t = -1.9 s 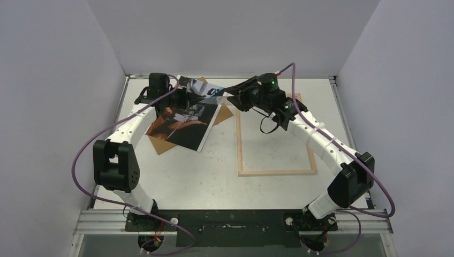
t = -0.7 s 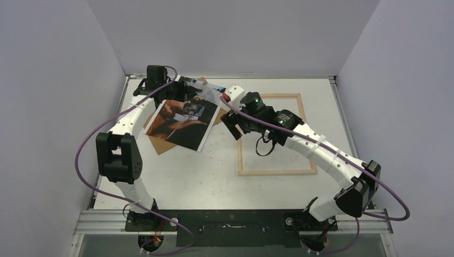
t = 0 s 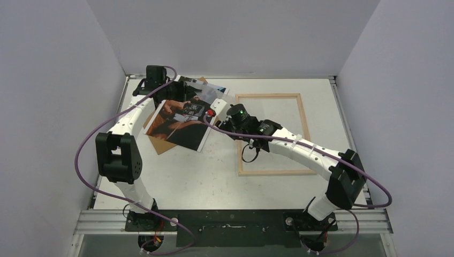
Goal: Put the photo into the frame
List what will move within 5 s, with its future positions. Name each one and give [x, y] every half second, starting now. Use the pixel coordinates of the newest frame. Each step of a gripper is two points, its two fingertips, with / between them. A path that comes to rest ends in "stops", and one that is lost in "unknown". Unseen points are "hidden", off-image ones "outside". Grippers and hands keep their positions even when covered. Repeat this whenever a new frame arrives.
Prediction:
clear plastic sheet: [208, 97] [208, 96] [215, 92] [252, 92] [265, 98] [272, 99] [271, 103] [269, 106] [257, 108] [231, 113] [223, 119]
wooden picture frame: [272, 133] [272, 133] [272, 133] [272, 133] [272, 133] [270, 132] [264, 132] [257, 131] [251, 130] stops
printed photo: [187, 112] [187, 112] [187, 112] [187, 112] [187, 112] [186, 112] [181, 111] [177, 110] [173, 109] stops
brown backing board: [182, 114] [182, 114] [182, 114] [182, 114] [182, 114] [181, 113] [177, 113] [172, 112] [168, 112] stops
robot's left gripper: [201, 91]/[201, 90] [202, 94]/[202, 93] [197, 95]/[197, 77] [192, 94]/[198, 77] [210, 116]/[222, 107] [228, 130]/[240, 127] [231, 131]/[239, 129] [226, 127]/[230, 126] [213, 125]/[219, 123] [190, 107]/[196, 103] [177, 123]/[183, 119]
robot's right gripper: [230, 127]/[236, 119] [233, 119]/[235, 117] [236, 111]/[238, 109] [256, 79]/[258, 79] [278, 76]/[280, 76] [290, 76]/[292, 76] [294, 81]/[296, 82] [285, 82]/[287, 83] [267, 81]/[268, 82] [238, 84]/[239, 85] [230, 101]/[231, 102]

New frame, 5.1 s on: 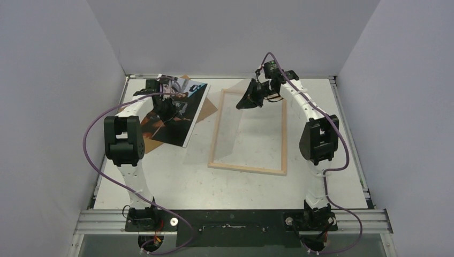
clear plastic sheet: [221, 121] [240, 125] [247, 126] stops
robot's left gripper: [178, 124]/[183, 119] [179, 125]/[184, 120] [187, 121]/[192, 117] [199, 125]/[207, 119] [203, 125]/[211, 120] [208, 127]/[215, 123] [209, 127]/[216, 123] stops
robot's right gripper: [237, 107]/[238, 108] [252, 119]/[253, 119] [262, 121]/[263, 122] [266, 120]/[268, 120] [269, 120]/[270, 121] [270, 117]/[272, 117] [270, 124]/[271, 125] [271, 123]/[272, 123] [272, 121]/[273, 122] [272, 120]/[274, 121] [268, 119]/[270, 120]

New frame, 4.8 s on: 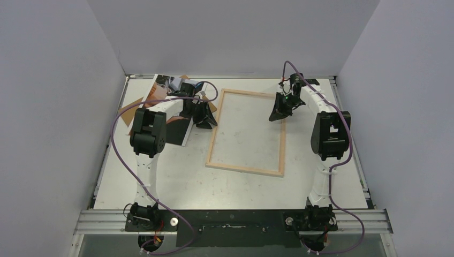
robot's left gripper: [212, 128]/[217, 125] [212, 128]/[217, 125] [212, 128]/[217, 125] [212, 127]/[219, 123] [211, 127]/[218, 123] [211, 127]/[218, 122] [210, 128]/[218, 123] [212, 129]/[218, 125] [213, 123]/[220, 119] [188, 110]/[199, 106] [166, 121]/[175, 115]
robot's right gripper: [270, 120]/[271, 120] [264, 121]/[267, 123] [260, 120]/[267, 125] [263, 118]/[274, 125] [268, 121]/[279, 126] [278, 118]/[291, 123] [277, 128]/[291, 134] [272, 129]/[284, 136] [275, 125]/[287, 131] [278, 104]/[291, 112] [207, 102]/[217, 109]

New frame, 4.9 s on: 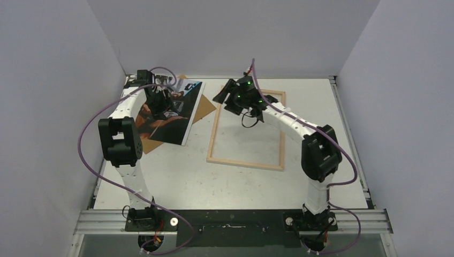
robot's left gripper: [167, 118]/[178, 113] [162, 128]/[169, 122] [161, 134]/[168, 129] [161, 134]/[167, 130] [162, 134]/[168, 130] [163, 134]/[168, 131] [164, 134]/[169, 131] [166, 135]/[170, 132] [167, 135]/[171, 132] [166, 134]/[170, 130] [155, 117]/[163, 111]
robot's right gripper: [215, 99]/[226, 107] [186, 123]/[196, 130] [185, 128]/[196, 134] [181, 131]/[192, 136] [173, 129]/[182, 136] [178, 130]/[187, 137] [179, 130]/[188, 136] [176, 128]/[184, 134] [175, 128]/[179, 131] [178, 132]/[179, 133] [180, 122]/[181, 123]

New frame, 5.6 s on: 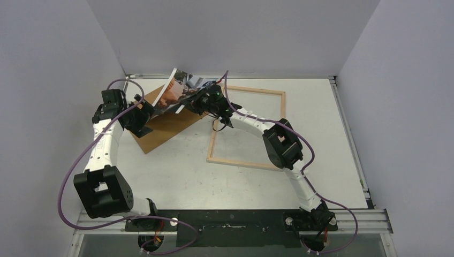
printed photo: [179, 94] [175, 92] [175, 93] [174, 94] [172, 95] [170, 94] [173, 93] [168, 92] [169, 93] [172, 95] [175, 94]
robot's left gripper: [152, 129]/[162, 113] [155, 124]/[157, 106] [153, 112]/[153, 100] [155, 109]/[154, 103] [154, 104]/[154, 103] [153, 100]/[153, 99] [152, 94]/[152, 92] [152, 92]/[152, 91] [153, 93]/[153, 91] [153, 92]/[153, 90] [154, 94]/[151, 81]
robot's right gripper: [180, 102]/[181, 103] [177, 94]/[178, 95] [176, 94]/[177, 96] [174, 96]/[175, 98] [175, 102]/[175, 103] [184, 93]/[189, 104] [195, 93]/[207, 87] [189, 113]/[197, 99] [190, 107]/[195, 98] [189, 103]/[191, 100] [189, 104]/[190, 102]

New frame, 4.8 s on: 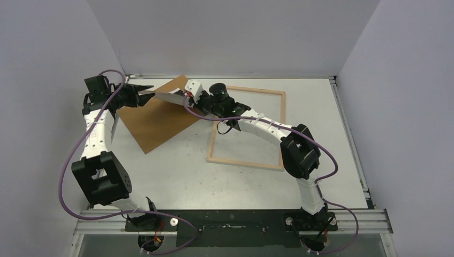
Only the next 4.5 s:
printed photo: [174, 98] [176, 87] [195, 61] [204, 84] [201, 99] [206, 113] [225, 123] [237, 126] [246, 126] [247, 125]
robot's left gripper: [154, 93]/[153, 86] [147, 79]/[146, 60] [133, 71]/[142, 56] [151, 83]/[165, 72] [155, 92]/[169, 82] [164, 98]/[179, 89] [179, 107]/[195, 100] [192, 116]/[206, 110] [202, 121]/[213, 117] [205, 124]/[215, 121]
robot's right gripper: [189, 103]/[190, 102] [192, 93]/[193, 91] [208, 69]/[209, 68] [216, 76]/[217, 76] [202, 83]/[203, 84] [223, 96]/[224, 97] [252, 112]/[253, 113] [270, 118]/[271, 119] [272, 117]/[274, 118] [272, 115]/[273, 116]

